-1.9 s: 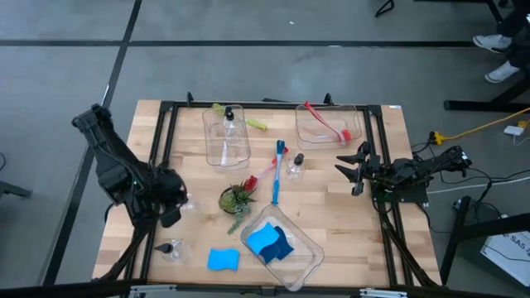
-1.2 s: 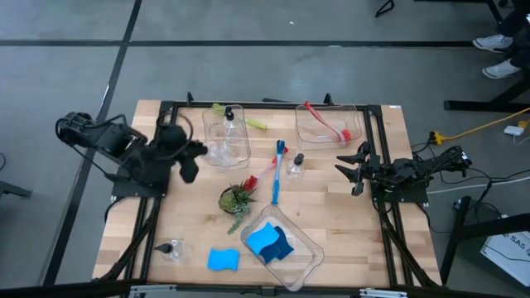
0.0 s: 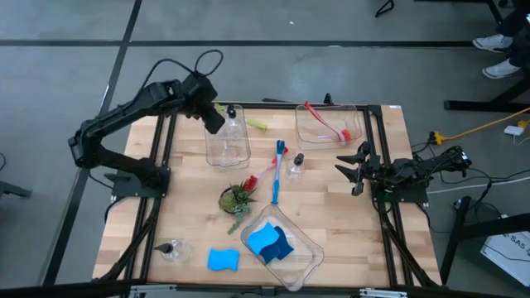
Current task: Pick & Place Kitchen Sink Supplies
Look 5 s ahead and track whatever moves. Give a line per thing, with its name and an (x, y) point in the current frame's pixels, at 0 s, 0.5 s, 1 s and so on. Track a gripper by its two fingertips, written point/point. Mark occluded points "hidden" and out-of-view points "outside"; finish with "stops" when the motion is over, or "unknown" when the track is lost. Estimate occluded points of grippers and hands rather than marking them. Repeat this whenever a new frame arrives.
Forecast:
robot's left gripper: (214, 110)/(217, 113) (213, 107)/(216, 108) (211, 102)/(216, 104) (209, 83)/(215, 87) (217, 101)/(221, 110) (221, 142)/(220, 152) (191, 179)/(187, 188) (166, 206)/(161, 211) (162, 230)/(158, 233) (150, 234)/(146, 238) (158, 227)/(151, 240)

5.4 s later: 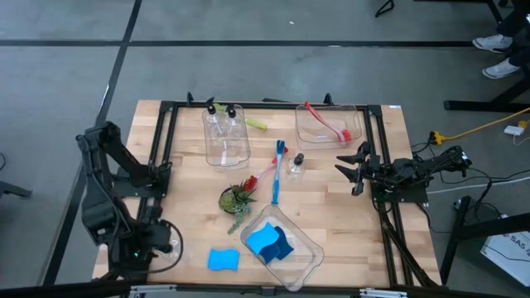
clear soap dispenser with black pump: (174, 251) (174, 251) (174, 251) (174, 249) (191, 250) (226, 220) (247, 176) (235, 141) (225, 132) (224, 133) (219, 135)
robot's left gripper: (162, 241)/(158, 256) (168, 238)/(166, 252) (168, 237)/(167, 251) (169, 241)/(169, 247) (182, 241)/(183, 246) (208, 221)/(208, 227) (233, 167)/(233, 173) (226, 125)/(227, 129) (217, 117)/(218, 121) (222, 119)/(224, 123) (215, 123)/(216, 127)

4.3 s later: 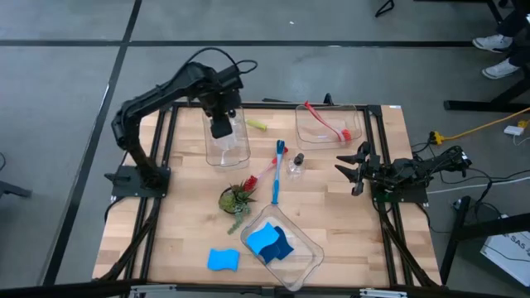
clear soap dispenser with black pump: (226, 132) (221, 135) (217, 136) (214, 137) stops
robot's left gripper: (223, 120)/(224, 124) (211, 124)/(212, 128) (212, 123)/(213, 126) (211, 125)/(213, 129) (210, 125)/(212, 130) (207, 119)/(210, 128) (222, 108)/(226, 120) (258, 106)/(260, 121) (285, 132)/(285, 148) (306, 157)/(306, 174) (308, 175)/(310, 191)

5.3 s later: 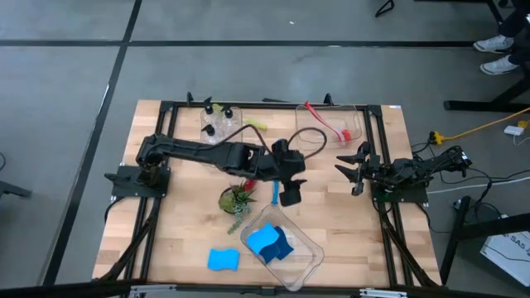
clear soap dispenser with black pump: hidden hidden hidden (296, 168) (296, 168) (296, 168) (294, 164) (283, 153) (261, 143) (240, 136) (232, 136)
robot's left gripper: (303, 165)/(306, 179) (298, 148)/(303, 161) (298, 143)/(304, 154) (299, 150)/(306, 160) (300, 152)/(306, 162) (301, 154)/(304, 158) (300, 156)/(302, 160) (293, 141)/(295, 145) (264, 125)/(266, 129) (235, 114)/(238, 118) (226, 120)/(229, 124)

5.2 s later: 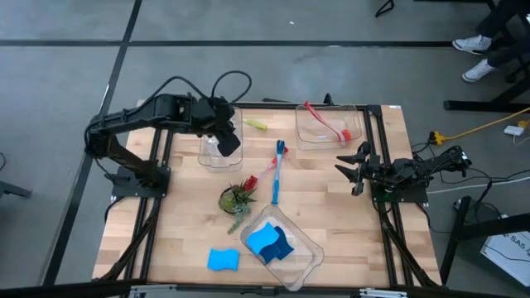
robot's left gripper: (231, 124)/(234, 128) (229, 128)/(232, 131) (225, 127)/(230, 131) (226, 126)/(230, 130) (229, 130)/(235, 138) (224, 126)/(231, 137) (230, 125)/(233, 139) (234, 147)/(231, 163) (239, 170)/(235, 187) (252, 215)/(248, 232) (244, 246)/(239, 261)

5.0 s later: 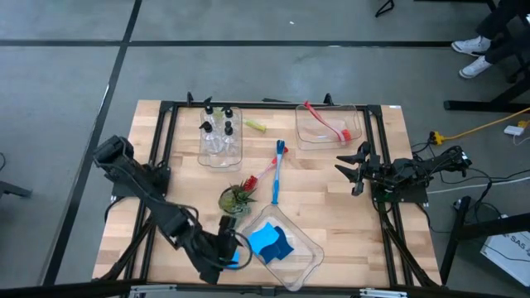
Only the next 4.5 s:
light blue sponge: (224, 260) (223, 260) (223, 260) (223, 258) (224, 257) (239, 247) (255, 238) (267, 239) (278, 240) (288, 243)
robot's left gripper: (244, 246)/(239, 261) (230, 260)/(227, 275) (222, 259)/(221, 272) (221, 257)/(221, 259) (222, 262)/(222, 262) (225, 255)/(225, 255) (253, 242)/(253, 242) (275, 244)/(275, 244) (279, 238)/(279, 239) (281, 232)/(281, 237)

